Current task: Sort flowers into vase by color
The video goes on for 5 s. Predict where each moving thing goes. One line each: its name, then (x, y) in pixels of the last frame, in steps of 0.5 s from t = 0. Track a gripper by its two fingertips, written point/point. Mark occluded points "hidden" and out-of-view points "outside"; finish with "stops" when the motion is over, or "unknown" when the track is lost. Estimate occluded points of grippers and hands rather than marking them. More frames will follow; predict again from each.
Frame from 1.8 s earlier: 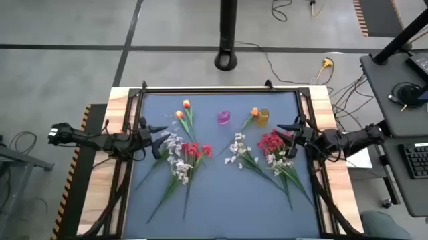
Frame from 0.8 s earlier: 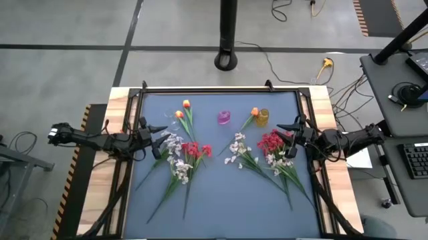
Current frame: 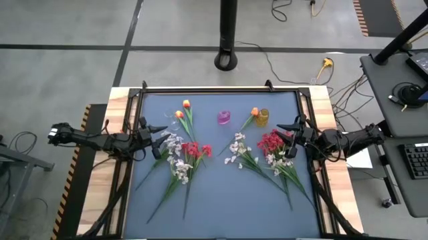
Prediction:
robot's left gripper: (168, 128)/(171, 134) (168, 128)/(171, 134) (169, 129)/(170, 133) (171, 128)/(172, 132) (173, 128)/(175, 132) (177, 129)/(177, 134) (181, 130)/(183, 136) (182, 129)/(184, 136) (181, 132)/(184, 138) (182, 142)/(184, 149) (183, 134)/(185, 140)
robot's right gripper: (273, 133)/(274, 128) (273, 133)/(274, 128) (273, 137)/(273, 133) (275, 135)/(274, 131) (272, 133)/(272, 129) (262, 135)/(264, 131) (254, 137)/(257, 134) (246, 131)/(249, 126) (238, 139)/(238, 134) (218, 150)/(220, 144) (207, 171)/(212, 162)

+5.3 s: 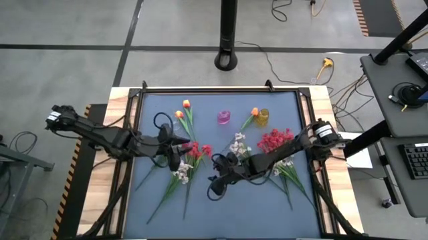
white flower bunch: (246, 158) (246, 158) (246, 158) (246, 158) (246, 158) (246, 158) (246, 158) (246, 158) (244, 158) (241, 156) (235, 151)
robot's left gripper: (190, 142)/(193, 148) (187, 167)/(188, 174) (186, 175)/(187, 182) (187, 175)/(188, 182) (189, 171)/(190, 179) (190, 164)/(191, 173) (191, 157)/(193, 164) stops
robot's right gripper: (209, 179)/(214, 170) (217, 191)/(223, 183) (229, 201)/(236, 192) (259, 203)/(265, 194) (257, 172)/(263, 163) (254, 173)/(259, 163) (254, 172)/(259, 161) (251, 172)/(255, 164) (250, 166)/(252, 163) (249, 165)/(249, 165) (244, 160)/(245, 159)

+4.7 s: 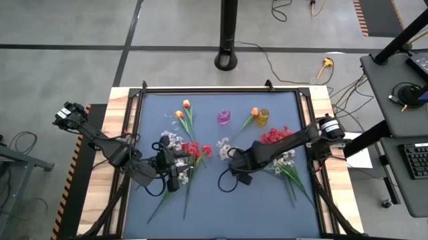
white flower bunch: (239, 155) (233, 147) (223, 132) (229, 88) (230, 83) (230, 81) (229, 83) (229, 85) (231, 88) (234, 89) (240, 94)
robot's right gripper: (248, 163)/(248, 163) (240, 157)/(240, 156) (223, 141)/(223, 141) (224, 100)/(225, 100) (228, 90)/(228, 90) (226, 92)/(226, 91) (224, 93)/(225, 93) (224, 94)/(226, 92) (224, 97)/(227, 94) (224, 100)/(229, 95) (227, 107)/(232, 100)

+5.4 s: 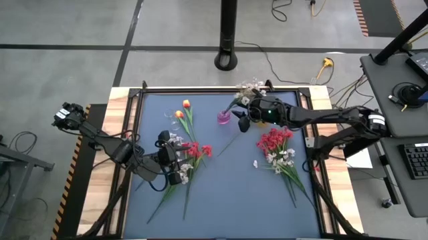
robot's left gripper: (191, 148)/(193, 156) (191, 148)/(193, 156) (192, 150)/(194, 157) (193, 150)/(195, 158) (198, 155)/(200, 163) (208, 164)/(210, 171) (203, 171)/(205, 177) (190, 180)/(194, 185) (189, 192)/(194, 196) (186, 185)/(193, 191) (184, 188)/(189, 192)
robot's right gripper: (232, 111)/(237, 104) (234, 116)/(238, 109) (236, 130)/(238, 122) (255, 153)/(258, 145) (272, 163)/(277, 156) (277, 164)/(283, 158) (279, 163)/(284, 157) (278, 163)/(283, 156) (277, 163)/(282, 157) (273, 164)/(278, 157) (273, 164)/(278, 157)

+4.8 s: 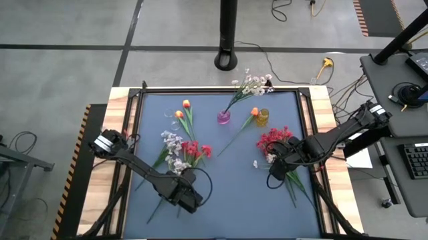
red flower bunch: (192, 163) (201, 169) (209, 174) (216, 177) (224, 180) (231, 183) (226, 180) (222, 172) (225, 168) (234, 169) (245, 167)
white flower bunch: (173, 180) (179, 179) (185, 178) stops
robot's left gripper: (184, 185)/(190, 191) (183, 189)/(188, 193) (187, 192)/(187, 192) (183, 190)/(183, 190) (175, 186)/(175, 186) (197, 183)/(197, 184) (216, 179)/(216, 179) (212, 170)/(212, 170) (218, 170)/(218, 170) (226, 169)/(226, 169) (226, 166)/(226, 169)
robot's right gripper: (273, 164)/(278, 157) (273, 164)/(277, 157) (272, 165)/(277, 158) (271, 165)/(276, 158) (271, 164)/(275, 157) (259, 162)/(262, 153) (246, 170)/(247, 160) (229, 174)/(231, 163) (220, 174)/(223, 159) (220, 173)/(221, 163) (221, 168)/(222, 166)

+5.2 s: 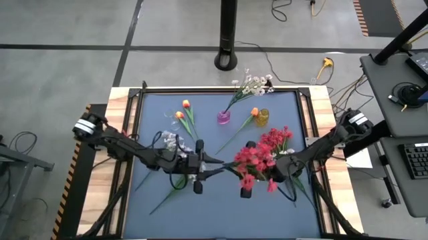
red flower bunch: (249, 166) (264, 131) (278, 96) (282, 88) (282, 88) (281, 88) (277, 88) (276, 89) (274, 90) (270, 94) (269, 95)
robot's left gripper: (223, 163)/(223, 170) (204, 152)/(204, 161) (197, 145)/(197, 154) (194, 139)/(196, 148) stops
robot's right gripper: (223, 165)/(223, 165) (249, 127)/(249, 127) (268, 98)/(268, 98) (270, 95)/(270, 95) (273, 92)/(274, 92) (272, 93)/(272, 93) (269, 94)/(269, 94) (268, 94)/(269, 94) (267, 95)/(267, 95) (264, 96)/(270, 94) (265, 97)/(275, 94)

